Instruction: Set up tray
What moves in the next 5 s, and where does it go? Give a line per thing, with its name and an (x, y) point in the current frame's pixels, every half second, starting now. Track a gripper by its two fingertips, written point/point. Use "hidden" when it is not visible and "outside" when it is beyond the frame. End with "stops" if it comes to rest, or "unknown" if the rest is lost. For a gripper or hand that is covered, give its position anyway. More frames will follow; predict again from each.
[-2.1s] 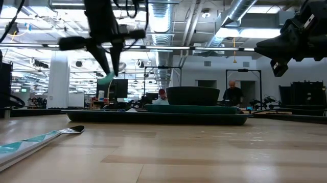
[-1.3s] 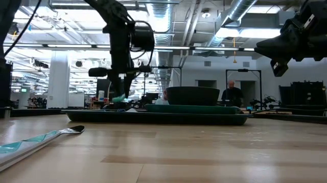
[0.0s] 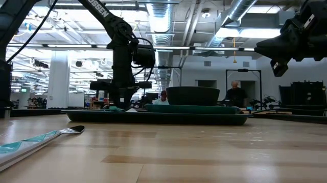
fork with teal and white patterned handle: (34, 144) (34, 144) (34, 144) (34, 144) (34, 144) (34, 144) (34, 144) (34, 144) (34, 144) (34, 134) (34, 111)
robot's left gripper: (119, 113)/(123, 113) (118, 113)/(123, 113) (125, 95)/(129, 94) (139, 46)/(146, 41) (89, 38)/(102, 31) (44, 106)/(63, 100) (37, 118)/(55, 115) (45, 121)/(63, 117) (22, 157)/(43, 154) (25, 160)/(35, 158) (33, 145)/(35, 145)

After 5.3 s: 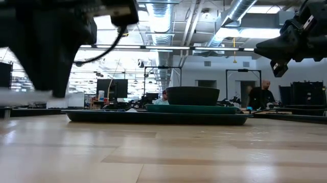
fork with teal and white patterned handle: (34, 97) (92, 77) (123, 79) (128, 102) (127, 108) (127, 113) stops
robot's left gripper: (51, 100)/(51, 100) (105, 65)/(105, 65) (126, 76)/(126, 76) (133, 99)/(133, 99) (130, 107)/(130, 107) (132, 110)/(132, 110) (126, 111)/(129, 111) (140, 93)/(143, 93) (185, 16)/(188, 14) outside outside

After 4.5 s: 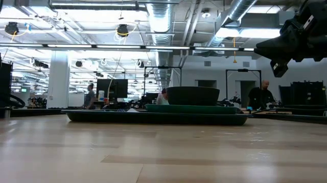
robot's left gripper: outside outside outside outside outside (79, 25)/(77, 21) (84, 41)/(83, 38) (82, 44)/(80, 41) stops

